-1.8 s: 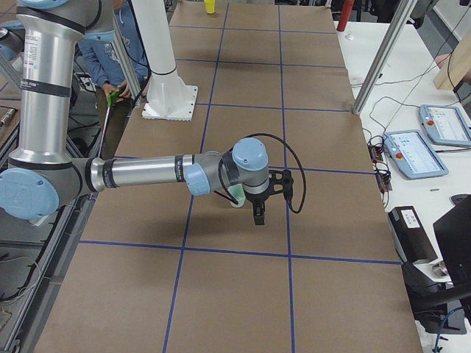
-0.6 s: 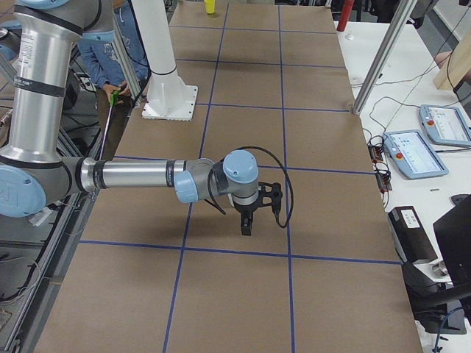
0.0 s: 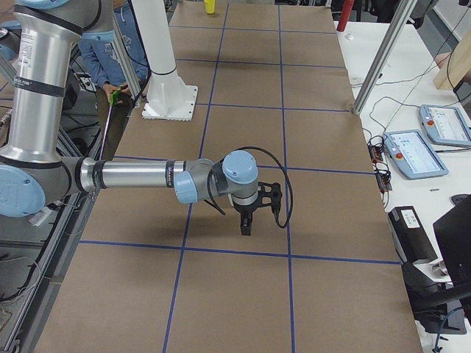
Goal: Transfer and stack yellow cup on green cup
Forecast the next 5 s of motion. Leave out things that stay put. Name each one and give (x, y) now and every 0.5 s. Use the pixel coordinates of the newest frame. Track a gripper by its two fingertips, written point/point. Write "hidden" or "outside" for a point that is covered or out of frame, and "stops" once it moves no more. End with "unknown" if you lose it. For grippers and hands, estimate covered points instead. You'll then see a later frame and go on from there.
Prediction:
robot's left gripper: outside/(244, 3) outside/(243, 4) (245, 2)/(249, 7) (245, 7)/(253, 12) (234, 6)/(244, 12) (222, 4)/(234, 7) (216, 10)/(228, 11) (214, 13)/(225, 13) (207, 14)/(218, 13) (204, 12)/(215, 11) (204, 11)/(214, 10)
robot's right gripper: (250, 206)/(248, 230) (248, 201)/(247, 225) (245, 200)/(244, 224) (243, 202)/(242, 226) (242, 199)/(242, 223) (243, 198)/(243, 221) (243, 197)/(244, 221) (242, 200)/(243, 223) (241, 202)/(241, 225) (241, 200)/(241, 224) (242, 197)/(243, 221)

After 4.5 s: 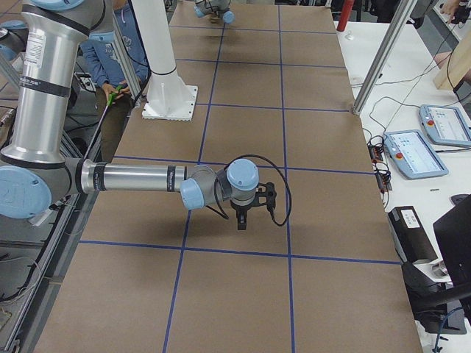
yellow cup: hidden hidden hidden hidden hidden hidden hidden (252, 1) (272, 11) (290, 26) (290, 59)
robot's left gripper: (204, 12)/(215, 11) (203, 11)/(214, 10) (202, 11)/(212, 10) (203, 10)/(210, 9) (203, 7)/(210, 6) outside outside/(232, 0) (245, 7)/(253, 10) (272, 14)/(279, 17) (287, 37)/(294, 42) (289, 74)/(291, 80)
robot's right gripper: (241, 200)/(242, 223) (242, 197)/(243, 220) (243, 193)/(244, 217) (244, 191)/(245, 214) (245, 188)/(245, 212) (246, 190)/(245, 213) (246, 191)/(244, 215) (250, 191)/(249, 214) (255, 190)/(254, 213) (264, 181)/(265, 204) (277, 161)/(278, 183)

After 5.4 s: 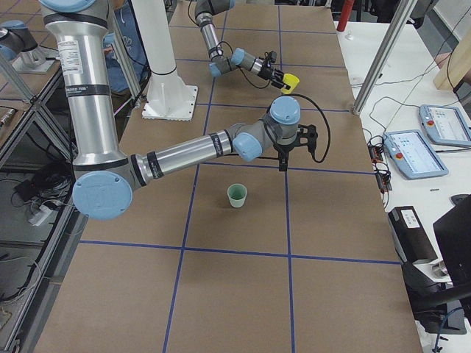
yellow cup: (289, 83) (282, 86) (275, 89) (270, 90) (266, 90) (264, 90) (264, 90) (264, 90) (263, 89) (263, 89) (269, 101)
robot's left gripper: (285, 89)/(283, 95) (282, 93)/(276, 98) (278, 90)/(269, 96) (274, 89)/(265, 95) (269, 91)/(259, 97) (268, 90)/(258, 97) (268, 90)/(258, 97) (268, 90)/(258, 96) (268, 90)/(258, 96) (267, 90)/(257, 97) (267, 88)/(253, 96)
robot's right gripper: (285, 140)/(285, 161) (285, 116)/(288, 135) (277, 92)/(281, 109) (270, 80)/(272, 97) (271, 80)/(272, 96) (272, 81)/(273, 96) (270, 80)/(272, 95) (267, 84)/(269, 97) (267, 87)/(268, 95) (267, 90)/(267, 91) (275, 96)/(275, 97)

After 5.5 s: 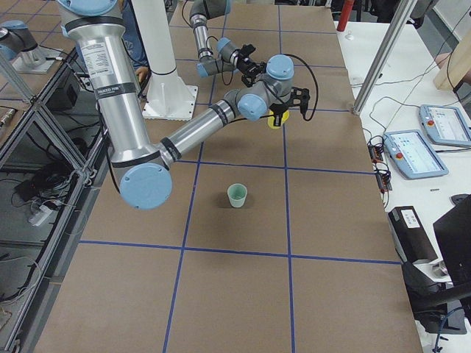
yellow cup: (277, 118) (262, 147) (246, 175) (242, 183) (240, 186) (239, 189) (238, 191) stops
robot's left gripper: (270, 83)/(258, 93) (292, 76)/(284, 88) (298, 75)/(292, 89) (299, 75)/(292, 88) (299, 75)/(292, 88) (299, 75)/(292, 88) (300, 74)/(293, 87) (310, 59)/(306, 73) (305, 32)/(305, 40) (289, 2)/(286, 9) outside/(261, 2)
robot's right gripper: (278, 121)/(278, 122) (256, 156)/(256, 157) (241, 181)/(241, 182) (241, 191)/(241, 192) (239, 193)/(239, 193) (239, 192)/(239, 193) (241, 189)/(240, 198) (252, 185)/(249, 206) (272, 182)/(270, 204) (276, 183)/(275, 205) (270, 190)/(272, 213)

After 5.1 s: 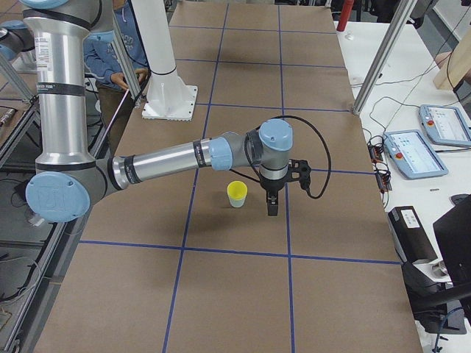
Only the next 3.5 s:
robot's right gripper: (270, 191)/(271, 214) (260, 199)/(261, 223) (256, 203)/(255, 227) stops

